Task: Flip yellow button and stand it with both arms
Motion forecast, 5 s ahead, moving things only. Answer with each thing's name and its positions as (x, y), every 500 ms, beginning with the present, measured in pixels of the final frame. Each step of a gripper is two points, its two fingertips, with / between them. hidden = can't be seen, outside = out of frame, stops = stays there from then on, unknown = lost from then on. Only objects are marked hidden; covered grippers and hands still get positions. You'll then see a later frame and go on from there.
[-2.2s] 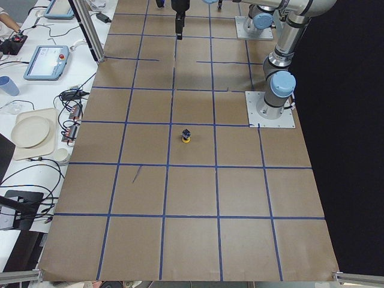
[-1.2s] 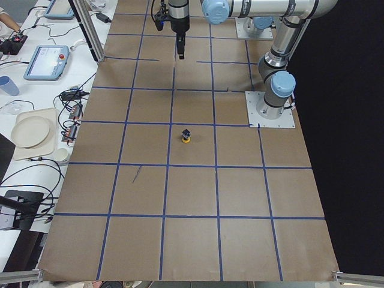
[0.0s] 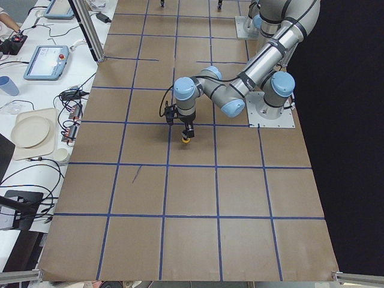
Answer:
robot's left gripper: (192, 140)/(188, 125) (192, 142)/(189, 128) (190, 143)/(187, 128) (189, 143)/(186, 130) (189, 142)/(187, 132) (187, 140)/(186, 133) (182, 123)/(182, 115) (179, 81)/(178, 71) (182, 40)/(179, 30) (182, 20)/(180, 9) (183, 13)/(185, 2)

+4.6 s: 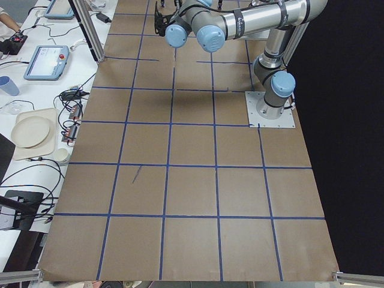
robot's left gripper: (182, 19)/(180, 8) (184, 12)/(185, 1) (180, 3)/outside (172, 0)/outside outside outside stops

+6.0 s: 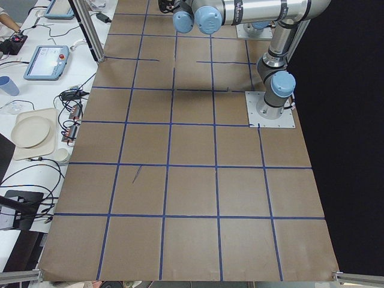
robot's left gripper: outside (172, 10)/outside (168, 38)/(170, 18) (164, 50)/(169, 35) (178, 38)/(181, 25) (183, 49)/(183, 38) (184, 47)/(185, 35) (180, 43)/(181, 32) stops
robot's right gripper: outside outside outside/(193, 1) (198, 7)/(200, 7) (201, 4)/(199, 3) (198, 3)/(194, 2) (196, 1)/outside (194, 2)/(189, 1) (190, 5)/(186, 5) stops

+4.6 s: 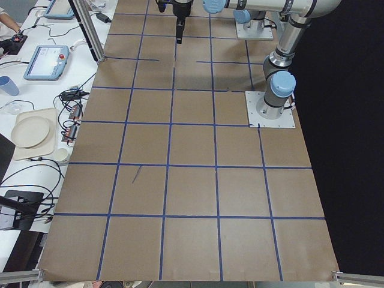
robot's right gripper: (192, 4)/(187, 4) (193, 5)/(188, 5) (194, 5)/(187, 5) (195, 2)/(186, 1) outside outside outside outside outside outside outside

